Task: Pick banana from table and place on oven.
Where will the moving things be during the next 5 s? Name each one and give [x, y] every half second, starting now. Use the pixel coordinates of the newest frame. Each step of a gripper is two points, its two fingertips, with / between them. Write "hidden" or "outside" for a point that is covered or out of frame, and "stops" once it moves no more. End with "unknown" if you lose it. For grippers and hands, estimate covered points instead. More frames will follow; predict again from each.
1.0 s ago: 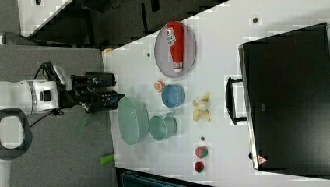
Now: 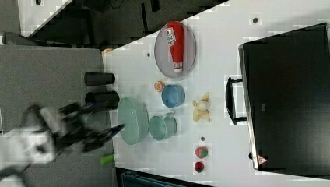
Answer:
peeled plush banana: [202, 108] [202, 108] [202, 108] [202, 109] [201, 109] [191, 111] [142, 119] [147, 119] [190, 115] [240, 117] [294, 123]
black robot gripper: [107, 102]/[124, 126] [139, 100]/[155, 120] [172, 97]/[186, 115] [192, 98]/[204, 111] [196, 101]/[204, 110] [189, 104]/[195, 110] [139, 109]/[146, 117] [146, 108]/[153, 117] [191, 104]/[196, 111] [224, 106]/[235, 121] [253, 111]/[272, 138]

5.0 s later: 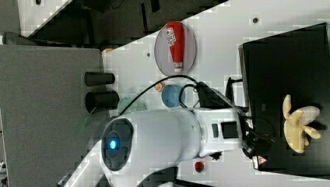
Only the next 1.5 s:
black robot gripper: [256, 112]/[275, 139] [192, 104]/[213, 128] [138, 104]/[157, 125] [98, 114]/[112, 135]

